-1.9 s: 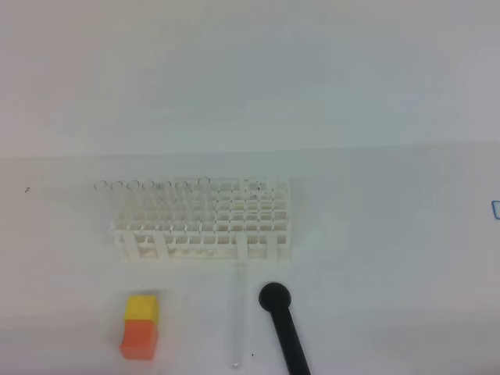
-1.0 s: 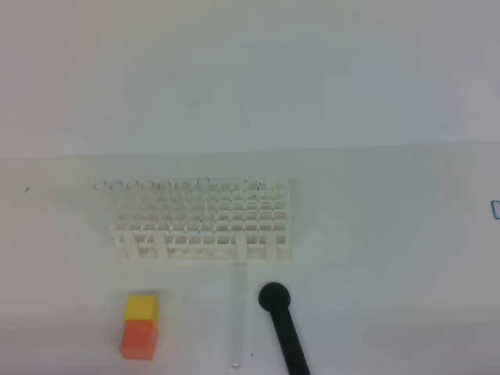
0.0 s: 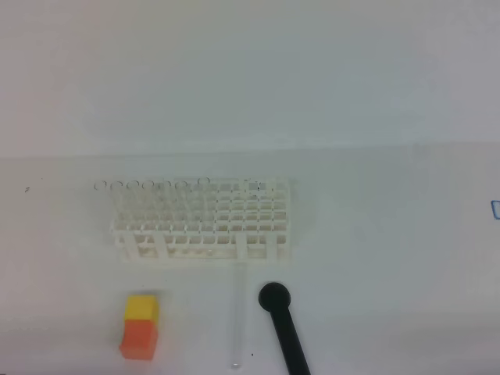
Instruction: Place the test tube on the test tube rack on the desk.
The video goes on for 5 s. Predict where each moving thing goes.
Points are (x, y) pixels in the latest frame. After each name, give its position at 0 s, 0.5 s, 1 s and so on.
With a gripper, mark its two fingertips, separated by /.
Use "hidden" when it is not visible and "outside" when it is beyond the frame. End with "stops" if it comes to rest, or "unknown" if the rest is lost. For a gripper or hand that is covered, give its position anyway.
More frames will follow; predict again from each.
left gripper: outside outside outside outside outside outside outside (56, 287)/(77, 298) (161, 300)/(197, 314) (204, 335)/(243, 338) (207, 349)/(244, 352)

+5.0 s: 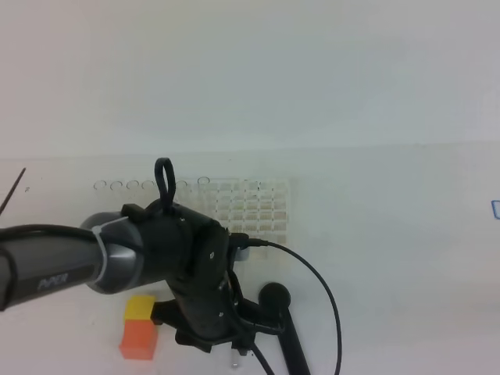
clear glass test tube: (237, 315) (234, 315) (230, 315) hidden (167, 129) (127, 185) (139, 192) (144, 196) (151, 203) (153, 205) (156, 201)
left gripper: (207, 349)/(244, 352) (205, 359)/(236, 363) (214, 363)/(230, 365) (203, 294)/(223, 296) (162, 188)/(191, 196) (159, 242)/(182, 255) (159, 245)/(183, 259) (161, 249)/(184, 263) (163, 255)/(185, 269) (163, 257)/(185, 271) (153, 264)/(175, 277)
right gripper: outside outside outside outside outside outside (283, 194)/(297, 152) (180, 192)/(202, 144) (110, 187)/(137, 140) (100, 177)/(120, 142) (108, 159)/(120, 140)

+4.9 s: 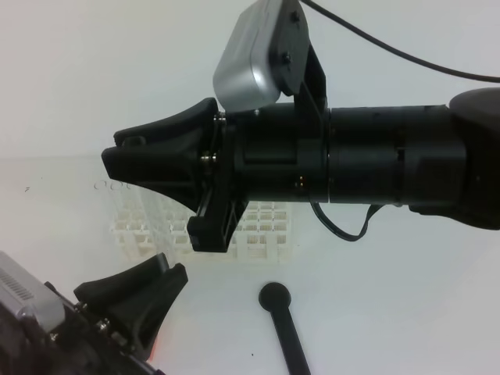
clear glass test tube: (153, 204) (167, 189) (181, 174) (196, 161) (214, 152) (232, 144) (243, 143) (227, 172) (219, 191) (216, 198) hidden
left gripper: (162, 256)/(184, 270) (120, 293)/(138, 305) (79, 330)/(93, 341) (45, 360)/(56, 369) (42, 361)/(53, 370) (38, 362)/(50, 371) (36, 363)/(47, 372) outside outside outside outside
right gripper: (105, 162)/(117, 143) (120, 145)/(133, 127) (135, 128)/(149, 111) (152, 112)/(167, 96) (179, 100)/(195, 86) (205, 87)/(223, 77) (224, 85)/(243, 78) (214, 125)/(231, 119) (207, 150)/(224, 145) (207, 164)/(223, 159) (206, 167)/(223, 163)

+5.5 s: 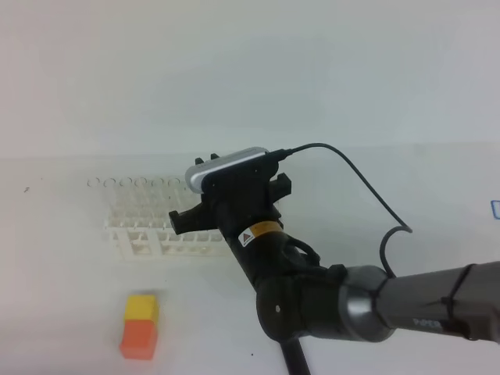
right gripper: (199, 159)/(215, 155) (199, 167)/(215, 163) (198, 174)/(214, 170) (200, 185)/(226, 178) (201, 160)/(235, 150) outside (447, 102)/(466, 81) outside outside outside outside

